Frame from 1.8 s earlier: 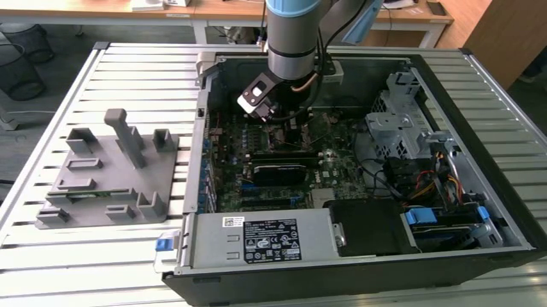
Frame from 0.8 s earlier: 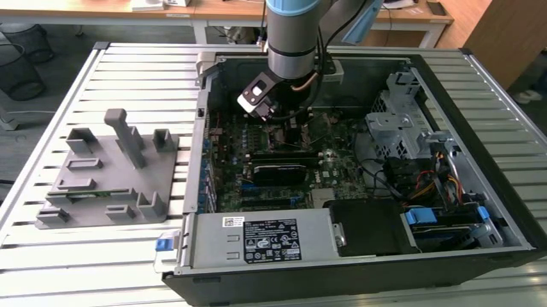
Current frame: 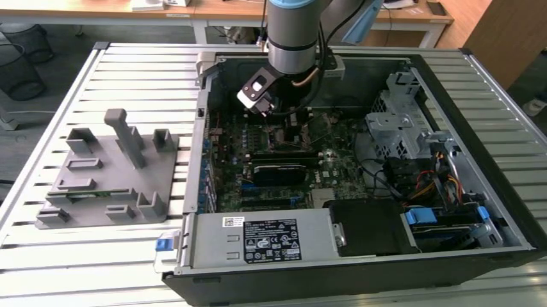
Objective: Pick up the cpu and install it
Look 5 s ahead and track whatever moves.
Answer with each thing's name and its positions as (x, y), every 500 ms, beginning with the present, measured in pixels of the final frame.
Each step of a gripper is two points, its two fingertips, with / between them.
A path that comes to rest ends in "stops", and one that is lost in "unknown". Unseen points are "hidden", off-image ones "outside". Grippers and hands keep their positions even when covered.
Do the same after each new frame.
gripper: (288, 146)/(286, 132) (288, 142)/(286, 135) (287, 137)/(287, 137) (287, 137)/(287, 136) (287, 136)/(287, 136) (288, 133)/(288, 133) (288, 131)/(288, 131) stops

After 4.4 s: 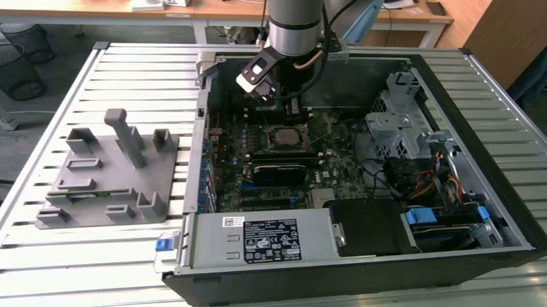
gripper: (288, 129)/(288, 129) (288, 128)/(288, 128) (288, 128)/(288, 127) (288, 127)/(288, 126) (289, 124)/(289, 124) (289, 123)/(289, 123) (289, 123)/(289, 123) (289, 122)/(289, 122) (289, 121)/(289, 121) stops

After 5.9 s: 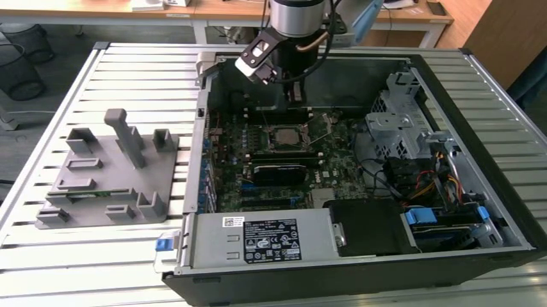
gripper: (290, 120)/(290, 120) (293, 121)/(292, 121) (298, 121)/(298, 120) (302, 121)/(302, 120) (306, 121)/(305, 120) (310, 120)/(310, 120) (314, 120)/(314, 120) (318, 120)/(318, 120) (320, 121)/(320, 121) (323, 121)/(323, 121) (325, 121)/(325, 121)

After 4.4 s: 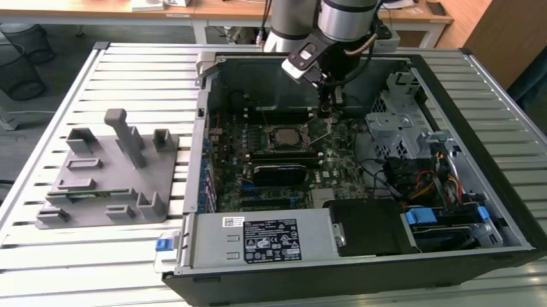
gripper: (322, 121)/(322, 121) (325, 121)/(325, 121) (326, 122)/(326, 121) (328, 122)/(328, 122) (330, 122)/(330, 122) (332, 122)/(332, 122) (334, 122)/(334, 122) (335, 123)/(335, 122) stops

